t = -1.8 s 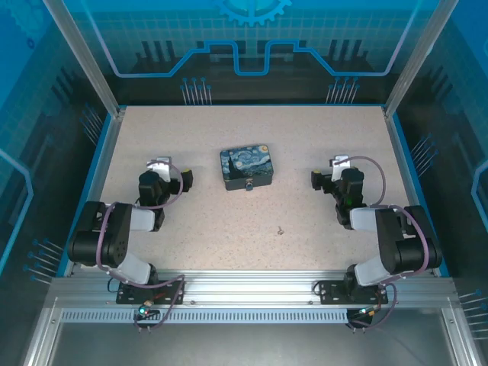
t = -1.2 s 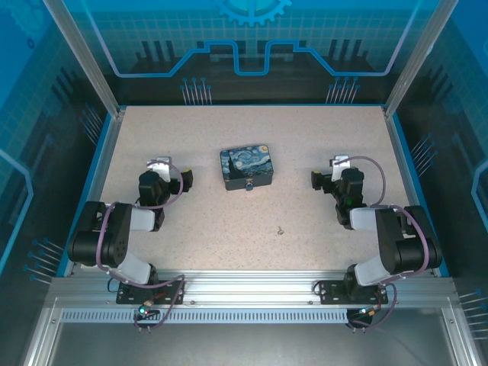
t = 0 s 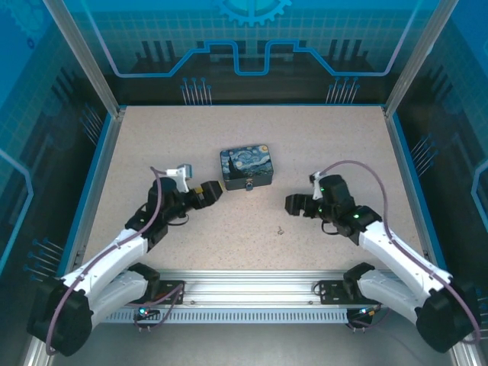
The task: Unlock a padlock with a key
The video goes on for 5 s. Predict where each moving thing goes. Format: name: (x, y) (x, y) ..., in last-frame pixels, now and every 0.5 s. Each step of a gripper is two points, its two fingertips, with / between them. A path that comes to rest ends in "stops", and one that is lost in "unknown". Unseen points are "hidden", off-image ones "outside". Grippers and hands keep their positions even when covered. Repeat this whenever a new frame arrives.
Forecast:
small silver key: (280, 230) (280, 230) hidden hidden hidden hidden (251, 205) (243, 202) hidden hidden hidden
robot's left gripper: (198, 187)/(218, 182) (204, 196)/(222, 190) (203, 192)/(220, 186) (202, 192)/(219, 186) (201, 193)/(219, 187) (204, 194)/(220, 189) (227, 184)/(229, 184) (242, 186)/(244, 188) (245, 187)/(247, 189) (245, 189)/(247, 190) (246, 191)/(246, 191)
robot's right gripper: (290, 199)/(311, 201) (283, 225)/(298, 227) (280, 229)/(290, 229) (280, 231)/(287, 231) (281, 231)/(284, 231) (273, 222)/(273, 222) (249, 203)/(249, 203) (245, 203)/(245, 203) (246, 202)/(246, 201) stops

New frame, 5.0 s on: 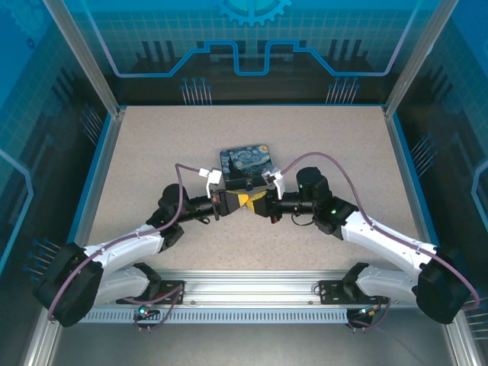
small silver key: hidden (247, 202) (247, 201) (248, 201) hidden hidden hidden hidden hidden hidden (256, 182)
robot's left gripper: (246, 191)/(246, 191) (244, 188)/(244, 188) (245, 188)/(245, 188) (244, 187)/(245, 187) (244, 186)/(244, 186) (244, 186)/(244, 186) (244, 185)/(244, 185) (244, 185)/(244, 185) (244, 185)/(244, 185) (235, 180)/(242, 184) (218, 190)/(237, 195)
robot's right gripper: (249, 201)/(249, 200) (259, 197)/(262, 189) (254, 199)/(255, 190) (249, 203)/(250, 196) (246, 201)/(247, 196) (246, 199)/(247, 196) (247, 198)/(247, 197) (248, 198)/(248, 197) (248, 198)/(248, 197) (250, 200)/(250, 200) (261, 186)/(262, 186)

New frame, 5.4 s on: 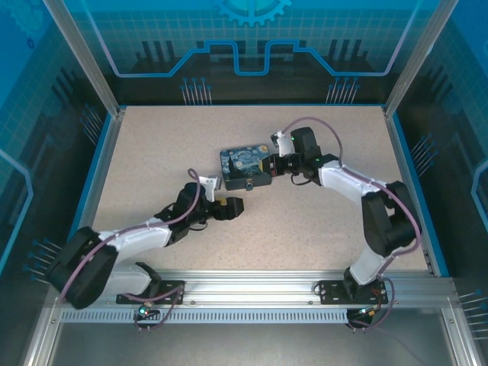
Starry Night tin box: (246, 167) (246, 166) (247, 164) (249, 163) (251, 162) (252, 162) (252, 161) (254, 162) (255, 164) (256, 166) (257, 171)
small silver key: (258, 162) (254, 159) (255, 160) (255, 161) (252, 162) (250, 163) (249, 163) (254, 169) (258, 176) (262, 184) (267, 200)
robot's left gripper: (221, 197)/(241, 199) (225, 188)/(244, 188) (226, 182)/(243, 182) (231, 177)/(246, 178) (236, 173)/(249, 175) (240, 173)/(251, 175) (243, 174)/(250, 175) (244, 174)/(249, 175) (244, 177)/(248, 177) (250, 181)/(254, 180) (253, 187)/(257, 186)
robot's right gripper: (262, 164)/(262, 164) (257, 162)/(257, 162) (257, 164)/(257, 164) (258, 165)/(258, 165) (253, 166)/(253, 166) (251, 167)/(252, 167) (251, 167)/(251, 167) (250, 167)/(251, 167) (252, 169)/(252, 169) (270, 194)/(270, 194) (270, 205)/(270, 205)

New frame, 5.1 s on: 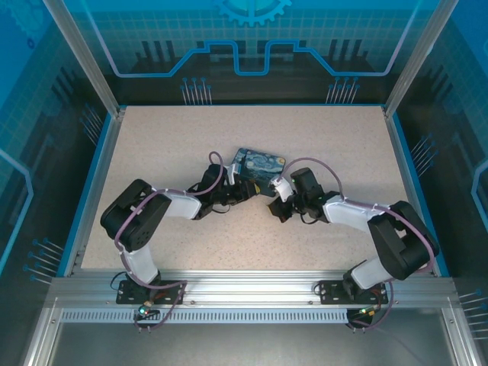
small silver key: (268, 204) (264, 201) (263, 200) (262, 198) (261, 195) (260, 193) (259, 191) (261, 194) (263, 201) (262, 204) (261, 206)
robot's left gripper: (253, 188)/(256, 187) (253, 190)/(256, 189) (253, 190)/(256, 189) (253, 190)/(256, 189) (252, 188)/(255, 186) (252, 186)/(255, 185) (253, 185)/(255, 184) (254, 183)/(256, 182) (258, 196)/(264, 193) (245, 194)/(256, 189) (244, 200)/(252, 194)
robot's right gripper: (270, 206)/(270, 206) (266, 202)/(267, 202) (266, 202)/(266, 202) (265, 199)/(265, 199) (264, 196)/(264, 196) (263, 194)/(263, 194) (263, 192)/(263, 192) (261, 189)/(262, 189) (266, 203)/(266, 203) (263, 205)/(264, 205) (261, 207)/(261, 207)

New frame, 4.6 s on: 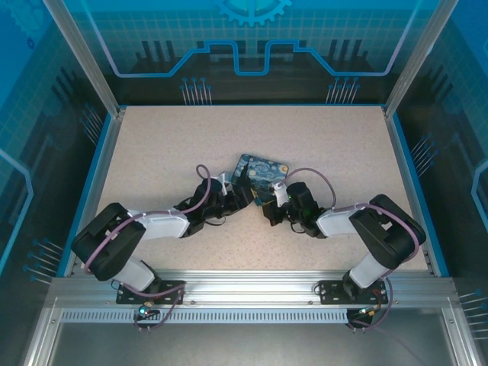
robot's left gripper: (242, 197)/(252, 192) (246, 201)/(253, 196) (252, 204)/(258, 198) (254, 199)/(257, 196) (254, 197)/(256, 195) (253, 197)/(255, 195) (251, 199)/(254, 195) (250, 197)/(252, 195) stops
robot's right gripper: (263, 206)/(263, 206) (261, 208)/(261, 208) (260, 207)/(260, 207) (259, 206)/(259, 206) (257, 206)/(260, 205) (257, 206)/(259, 205) (259, 207)/(259, 207) (258, 206)/(258, 206) (256, 207)/(259, 206) (263, 203)/(273, 200) (264, 210)/(275, 200)

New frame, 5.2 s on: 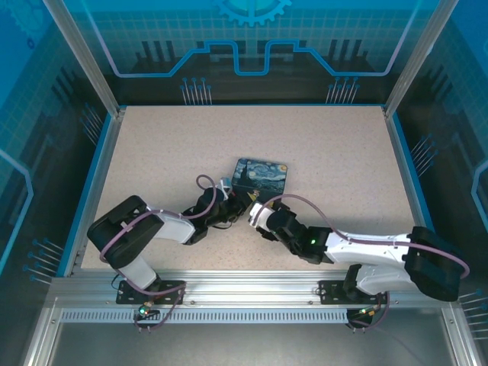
robot's left gripper: (251, 195)/(251, 195) (252, 193)/(253, 192) (253, 192)/(253, 192) (252, 191)/(252, 191) (250, 191)/(251, 190) (250, 192)/(250, 192) (249, 201)/(250, 201) (253, 203)/(259, 202) (239, 183)/(253, 180) (205, 186)/(220, 180) (215, 169)/(229, 162)
robot's right gripper: (262, 215)/(271, 202) (260, 210)/(266, 198) (261, 203)/(264, 197) (261, 200)/(261, 200) (259, 200)/(259, 200) (255, 208)/(265, 200) (279, 196)/(300, 191) (281, 196)/(304, 197) (276, 185)/(295, 190) (264, 163)/(281, 166) (264, 202)/(280, 198)

